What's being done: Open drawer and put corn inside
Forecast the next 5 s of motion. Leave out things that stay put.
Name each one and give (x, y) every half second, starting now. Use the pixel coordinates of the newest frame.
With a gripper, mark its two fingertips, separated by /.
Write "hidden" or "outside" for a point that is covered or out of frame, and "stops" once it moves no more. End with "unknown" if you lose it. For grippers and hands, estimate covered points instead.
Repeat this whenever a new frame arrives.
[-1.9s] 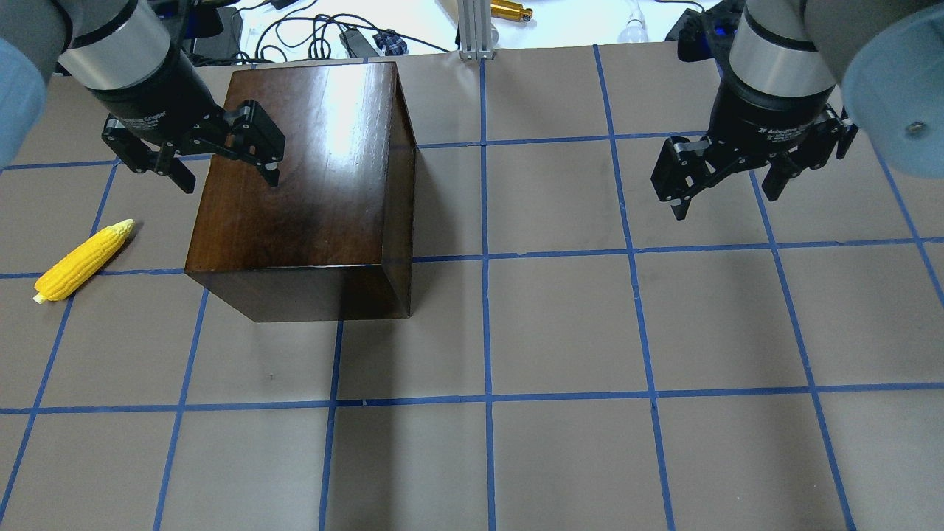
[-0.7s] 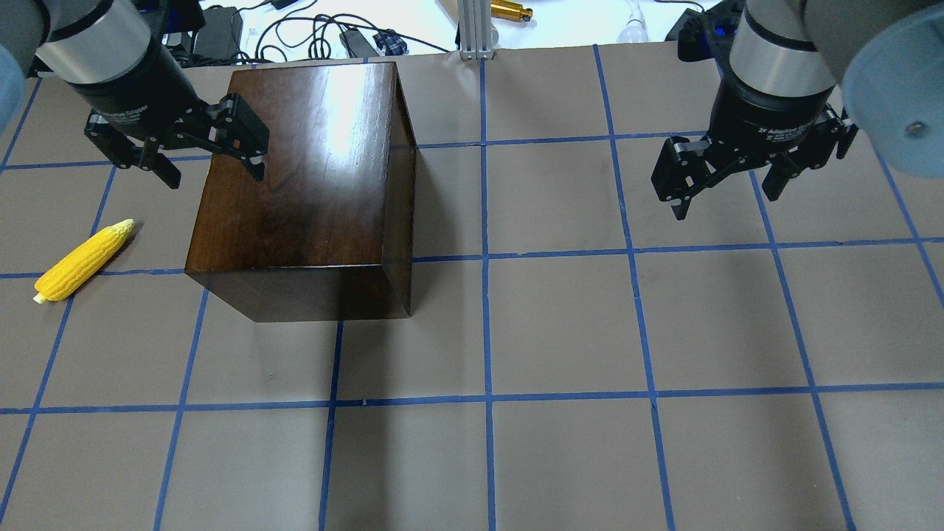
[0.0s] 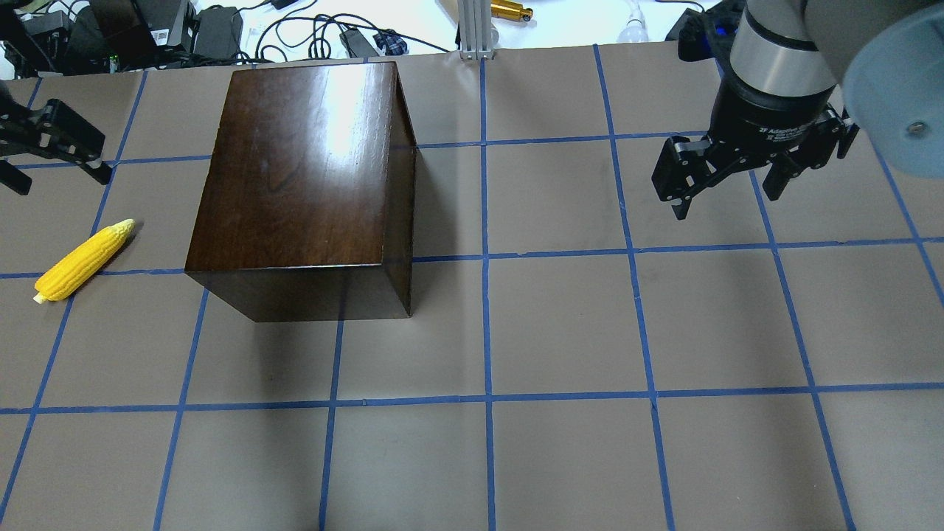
robot's left gripper: (36, 187)/(110, 177) outside/(58, 200) (44, 219)/(102, 212) (96, 221)/(145, 212) (151, 198)/(190, 187) (166, 199)/(205, 189) (178, 201)/(215, 192) (184, 206)/(221, 196) (185, 208)/(222, 198) (181, 207)/(218, 197) (173, 208)/(210, 198)

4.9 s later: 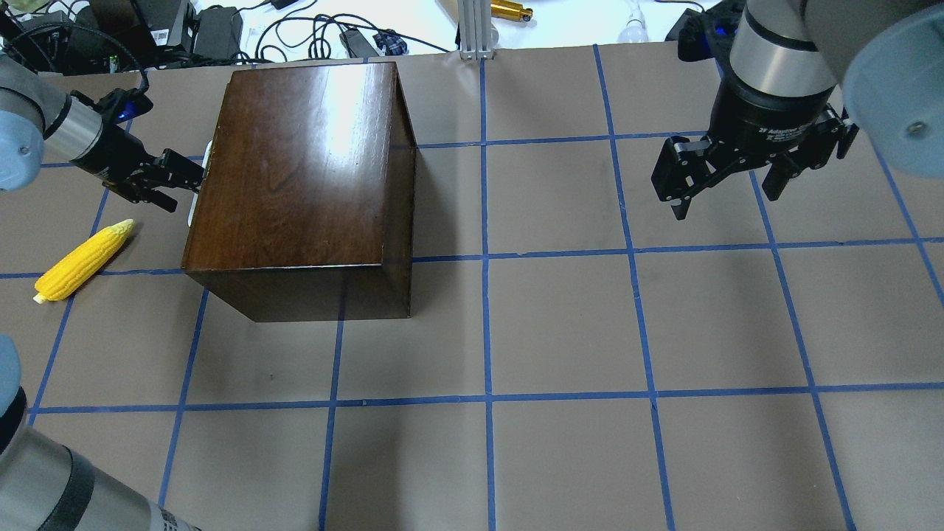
wooden drawer: (286, 190) (273, 191) (262, 192) (253, 193) (246, 193) (240, 193) (232, 195) (222, 195) (217, 195) stops
robot's left gripper: (178, 207)/(214, 197) (161, 214)/(198, 203) (148, 217)/(187, 207) (136, 218)/(175, 206) (130, 219)/(169, 207) (121, 221)/(160, 208) (113, 223)/(152, 210) (99, 229)/(138, 214) (92, 231)/(131, 216) (83, 226)/(123, 211) (31, 214)/(79, 203)

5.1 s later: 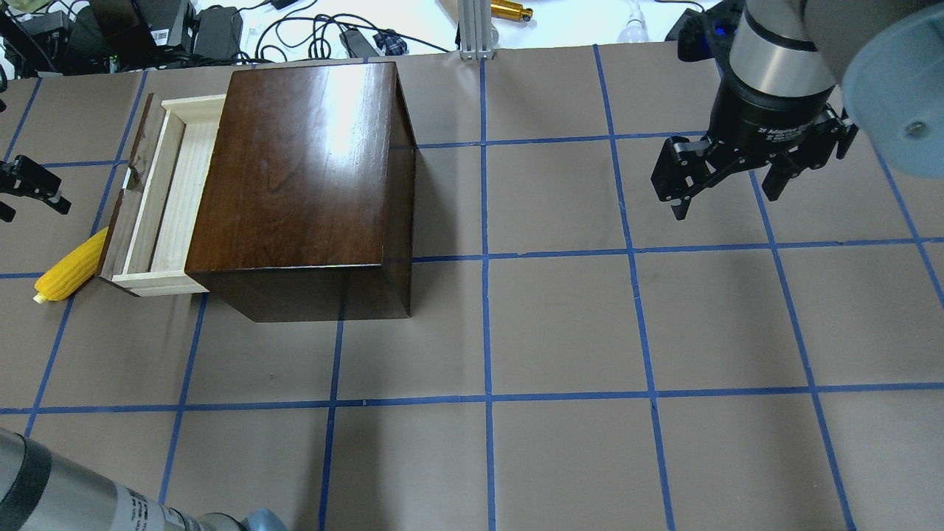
yellow corn cob: (84, 261) (84, 261) (84, 261) (84, 261) (84, 261) (84, 261) (78, 258) (78, 257) (75, 254) (58, 244) (30, 227)
robot's left gripper: (17, 217)/(67, 209) (13, 226)/(63, 226) (28, 241)/(76, 243) (50, 257)/(95, 260) (61, 263)/(104, 265) (68, 267)/(110, 269) (66, 264)/(108, 267) (78, 264)/(98, 266) (77, 264)/(97, 265) (79, 261)/(88, 262) (58, 248)/(61, 249)

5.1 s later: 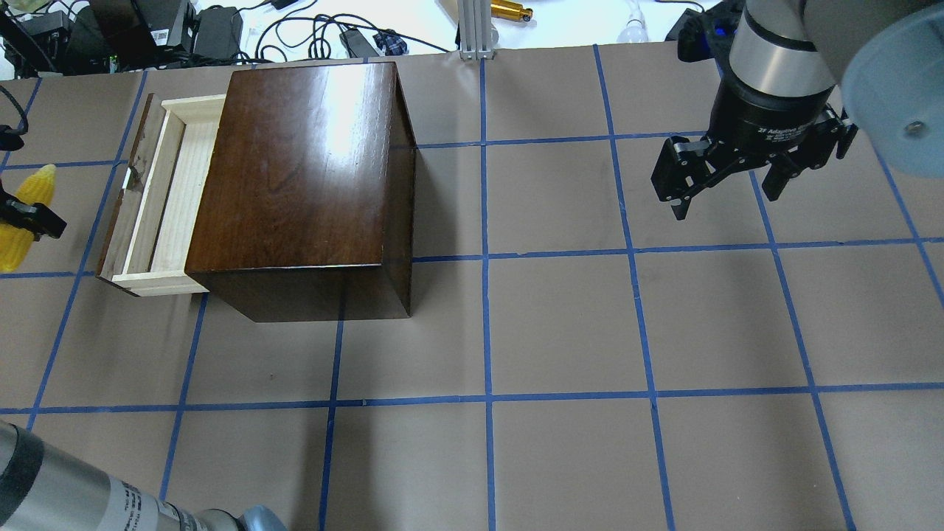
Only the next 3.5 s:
yellow corn cob: (21, 221) (28, 183) (90, 155) (136, 148) (152, 171) (169, 197) stops
robot's left gripper: (47, 242)/(49, 242) (51, 209)/(54, 209) (121, 177)/(124, 177) (165, 172)/(169, 172) (151, 175)/(180, 173) (131, 171)/(188, 168) (119, 162)/(181, 156) (160, 150)/(232, 143)

